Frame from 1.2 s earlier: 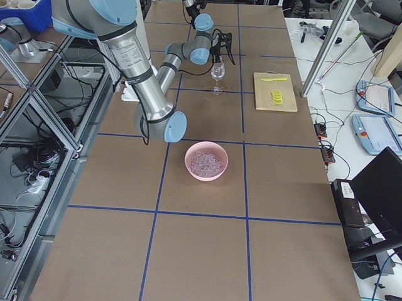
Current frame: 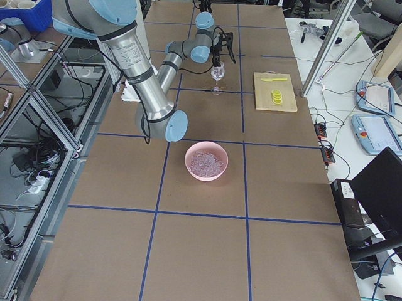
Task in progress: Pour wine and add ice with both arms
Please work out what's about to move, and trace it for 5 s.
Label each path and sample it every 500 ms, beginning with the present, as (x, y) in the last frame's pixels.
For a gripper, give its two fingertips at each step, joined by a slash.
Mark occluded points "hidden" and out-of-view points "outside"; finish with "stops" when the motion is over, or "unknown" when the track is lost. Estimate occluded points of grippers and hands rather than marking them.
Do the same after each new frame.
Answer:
robot's left gripper: (209, 14)/(206, 20) (221, 1)/(217, 8) outside outside outside outside outside stops
robot's right gripper: (220, 52)/(219, 66) (224, 61)/(223, 74) (235, 82)/(238, 94) (246, 108)/(252, 120) (253, 145)/(262, 162) (241, 178)/(248, 197) (238, 184)/(244, 204) (239, 184)/(244, 206) (240, 186)/(243, 209) (238, 188)/(241, 211) (231, 193)/(234, 216)

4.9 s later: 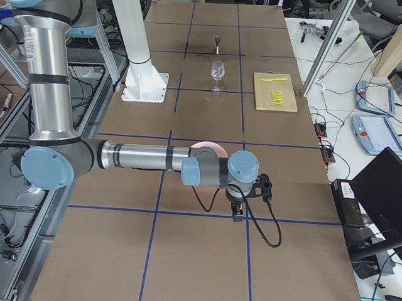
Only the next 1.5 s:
robot's right gripper: (233, 192)/(235, 215) (227, 197)/(229, 220) stops

